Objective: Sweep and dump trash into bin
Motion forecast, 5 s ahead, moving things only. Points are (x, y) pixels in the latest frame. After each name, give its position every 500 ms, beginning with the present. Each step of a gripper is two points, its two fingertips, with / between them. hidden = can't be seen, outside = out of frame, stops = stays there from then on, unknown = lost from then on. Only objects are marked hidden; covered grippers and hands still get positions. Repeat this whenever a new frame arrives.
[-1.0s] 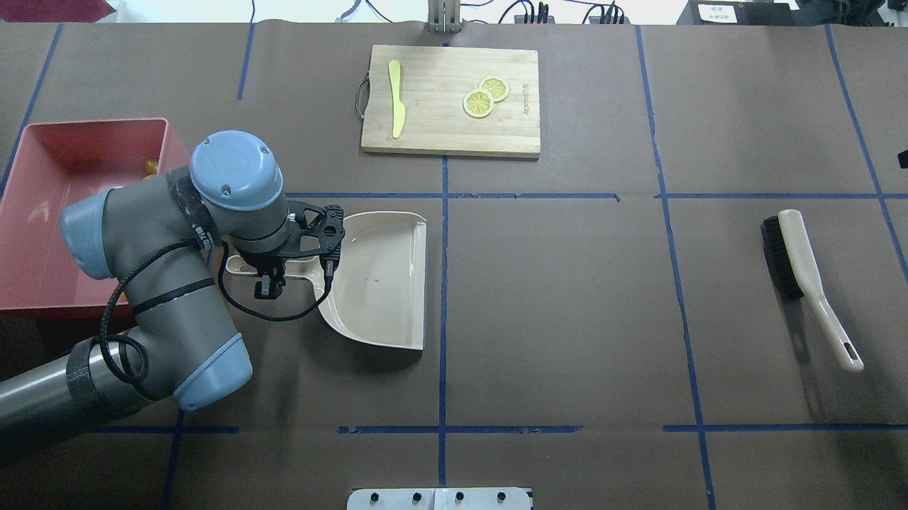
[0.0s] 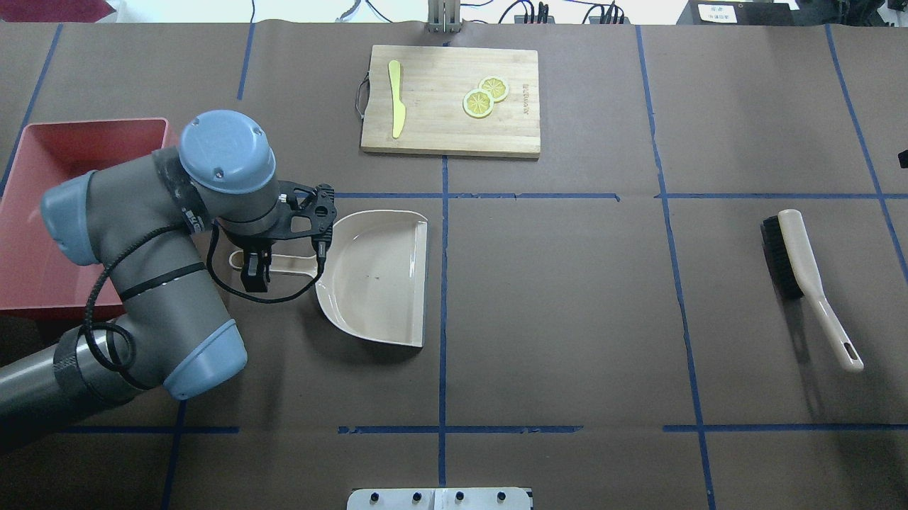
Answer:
robot's left gripper: (273, 229)/(268, 282) (231, 186)/(238, 244) (129, 146)/(174, 192) outside outside outside outside outside outside stops
robot's right gripper: (898, 165)/outside (906, 159)/outside outside outside outside outside outside outside outside outside outside

